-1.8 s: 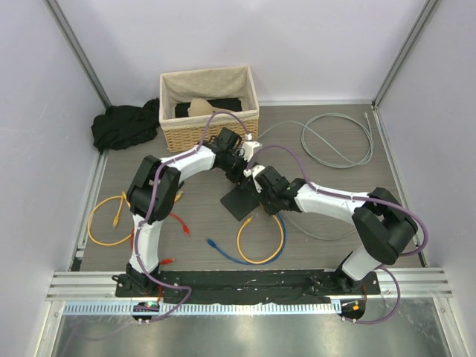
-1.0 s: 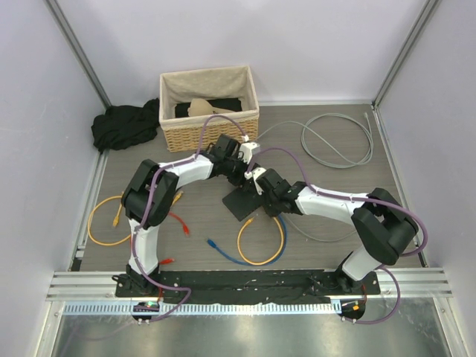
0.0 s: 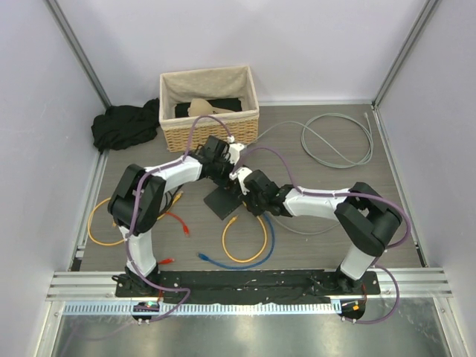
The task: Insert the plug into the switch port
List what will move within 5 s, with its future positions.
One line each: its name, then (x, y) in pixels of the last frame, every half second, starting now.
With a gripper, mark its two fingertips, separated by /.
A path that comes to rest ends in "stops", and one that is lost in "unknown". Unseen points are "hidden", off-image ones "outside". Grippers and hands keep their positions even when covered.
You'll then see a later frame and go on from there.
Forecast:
black network switch: (229, 195) (222, 204) stops
yellow ethernet cable: (245, 234) (256, 231) stops
yellow ethernet cable: (149, 208) (149, 208) (149, 208) (146, 199) (121, 160) (148, 181) (182, 187) (193, 181) (195, 179) (202, 190) (207, 235)
yellow ethernet cable: (114, 220) (114, 220) (114, 220) (114, 220) (117, 212) stops
red ethernet cable: (157, 237) (157, 237) (157, 237) (156, 232) (147, 186) (157, 193) stops
coiled black cable: (158, 199) (158, 199) (158, 199) (155, 195) (140, 173) (145, 174) stops
short grey ethernet cable: (306, 216) (302, 208) stops
robot's left gripper: (228, 184)/(244, 193) (194, 177)/(218, 183) (127, 198)/(151, 183) (127, 206)/(132, 201) (107, 136)/(108, 136) (134, 173)/(135, 173) (163, 179)/(163, 179) (181, 174)/(181, 174) (184, 172)/(185, 172) (184, 179)/(190, 176) (157, 173)/(182, 164)
robot's right gripper: (250, 207)/(250, 207) (239, 198)/(249, 190) (242, 197)/(258, 185) (243, 200)/(260, 189) (247, 199)/(264, 188) (249, 201)/(267, 190) (239, 190)/(258, 187) (231, 186)/(246, 194) (228, 183)/(236, 190) (230, 186)/(230, 186) (221, 204)/(221, 204)

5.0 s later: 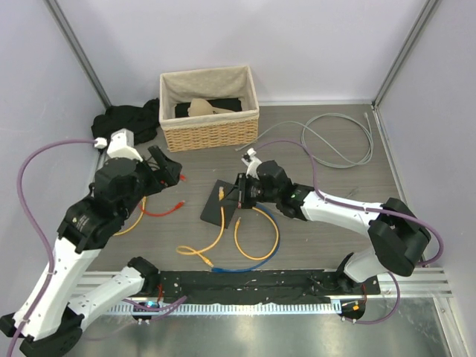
yellow ethernet cable: (207, 235) (220, 246) (225, 250) (225, 251) (232, 246) (233, 246) (233, 246) (245, 247) (257, 245) (258, 241) (257, 241)
robot's left gripper: (157, 172)/(182, 164) (210, 196)/(229, 192) (222, 202)/(232, 200) (226, 203)/(227, 203) (220, 200)/(220, 199) (222, 196)/(223, 195) (221, 196)/(222, 195) (205, 190)/(223, 181) (203, 187)/(224, 186) (212, 189)/(230, 193) (220, 188)/(235, 193)
robot's right gripper: (221, 204)/(221, 204) (227, 218)/(227, 218) (229, 218)/(229, 218) (228, 217)/(232, 215) (229, 214)/(243, 200) (222, 213)/(233, 201) (226, 205)/(226, 204) (236, 208)/(236, 208) (254, 217)/(255, 217) (252, 218)/(252, 218) (249, 215)/(249, 215)

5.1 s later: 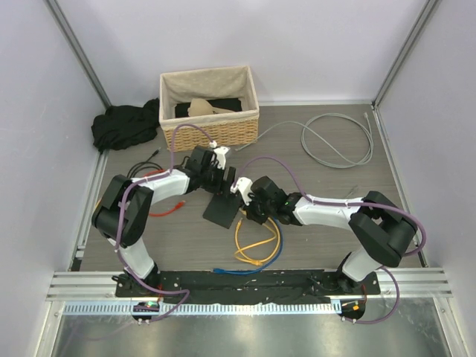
black network switch: (225, 204) (226, 204) (227, 204) (227, 204) (227, 203) (229, 203) (230, 204) (232, 202) stops
robot's left gripper: (220, 188)/(236, 193) (223, 188)/(238, 193) (224, 188)/(238, 194) (225, 188)/(239, 193) (226, 187)/(240, 192) (230, 187)/(244, 191) (232, 189)/(247, 193) (237, 188)/(252, 191) (236, 185)/(252, 187) (233, 187)/(250, 189) (225, 186)/(243, 189)
robot's right gripper: (249, 216)/(250, 215) (254, 217)/(254, 216) (251, 214)/(252, 214) (250, 215)/(251, 215) (250, 214)/(251, 214) (248, 215)/(249, 215) (250, 215)/(251, 215) (251, 217)/(252, 216) (251, 215)/(251, 214) (249, 218)/(255, 214) (252, 211)/(260, 206)

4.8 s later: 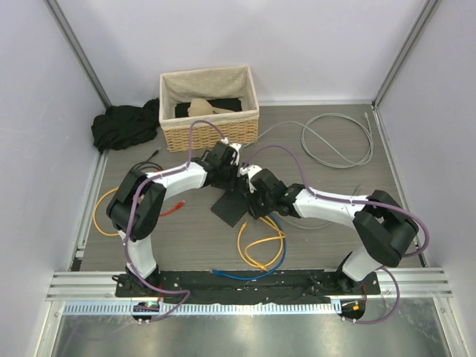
yellow ethernet cable: (119, 210) (119, 210) (119, 210) (119, 210) (119, 210) (119, 210) (119, 210) (119, 210) (119, 210) (121, 211) (142, 220)
red ethernet cable: (158, 193) (158, 193) (158, 193) (158, 193) (158, 193) (158, 193) (158, 193) (158, 193) (158, 195) (162, 209) (186, 211)
robot's left gripper: (227, 186)/(245, 190) (222, 189)/(240, 192) (222, 193)/(240, 195) (227, 194)/(245, 196) (234, 194)/(249, 196) (234, 193)/(250, 195) (209, 193)/(230, 195) (179, 195)/(200, 200) (169, 207)/(185, 210) (186, 211)/(187, 211) (213, 185)/(213, 185)
robot's right gripper: (251, 213)/(258, 208) (259, 213)/(262, 210) (258, 218)/(261, 216) (257, 217)/(258, 216) (261, 217)/(261, 217) (261, 217)/(261, 217) (248, 218)/(258, 211) (250, 216)/(264, 205) (250, 218)/(264, 207) (250, 218)/(264, 207) (232, 213)/(247, 202)

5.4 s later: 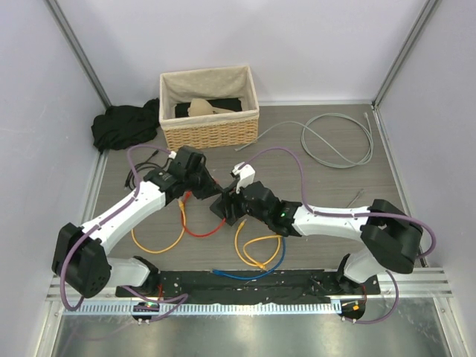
yellow ethernet cable: (158, 228) (160, 228) (162, 229) (163, 230) (163, 230) (163, 230) (163, 230) (163, 230) (163, 230) (165, 230) (170, 229)
red ethernet cable: (204, 213) (207, 213) (210, 217) (212, 220) (212, 221) (209, 225) (207, 225) (206, 226) (205, 226) (212, 224) (222, 220)
robot's left gripper: (221, 189)/(221, 189) (205, 186)/(224, 176) (211, 179)/(227, 174) (216, 179)/(222, 176) (214, 185)/(220, 180) (215, 187)/(216, 187) (212, 190)/(213, 189) (213, 191)/(213, 190) (208, 193)/(211, 191) (186, 197)/(201, 187) (182, 224)/(195, 217)
robot's right gripper: (218, 204)/(232, 197) (224, 201)/(225, 201) (228, 204)/(228, 204) (229, 210)/(230, 210) (230, 210)/(230, 210) (227, 211)/(236, 207) (216, 210)/(230, 197) (214, 210)/(222, 201) (216, 203)/(217, 203) (233, 197)/(233, 196) (246, 194)/(246, 194)

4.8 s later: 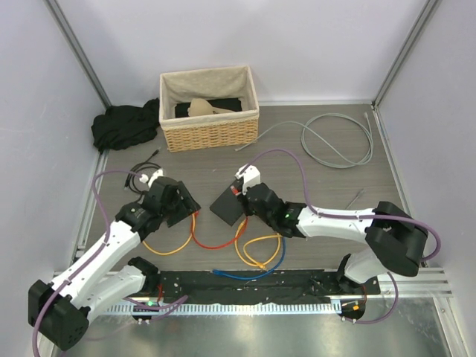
yellow ethernet cable: (167, 230) (172, 229) (174, 228) (176, 228) (174, 225) (173, 220) stops
red ethernet cable: (218, 222) (225, 218) (231, 212) (244, 192) (257, 181) (246, 229) (239, 241) (238, 247) (238, 245) (237, 242) (237, 241)
robot's left gripper: (183, 215)/(198, 205) (183, 231)/(194, 225) (185, 243)/(191, 240) (188, 241)/(191, 240) (188, 240)/(191, 239) (180, 201)/(193, 195) (194, 190)/(211, 184) (212, 192)/(228, 189) (218, 192)/(234, 190) (221, 195)/(236, 194) (223, 194)/(238, 193)
robot's right gripper: (240, 197)/(241, 197) (248, 195)/(248, 195) (254, 188)/(254, 188) (276, 161)/(276, 161) (287, 141)/(287, 141) (244, 216)/(244, 216) (251, 223)/(251, 223) (257, 224)/(258, 224) (254, 219)/(255, 219) stops

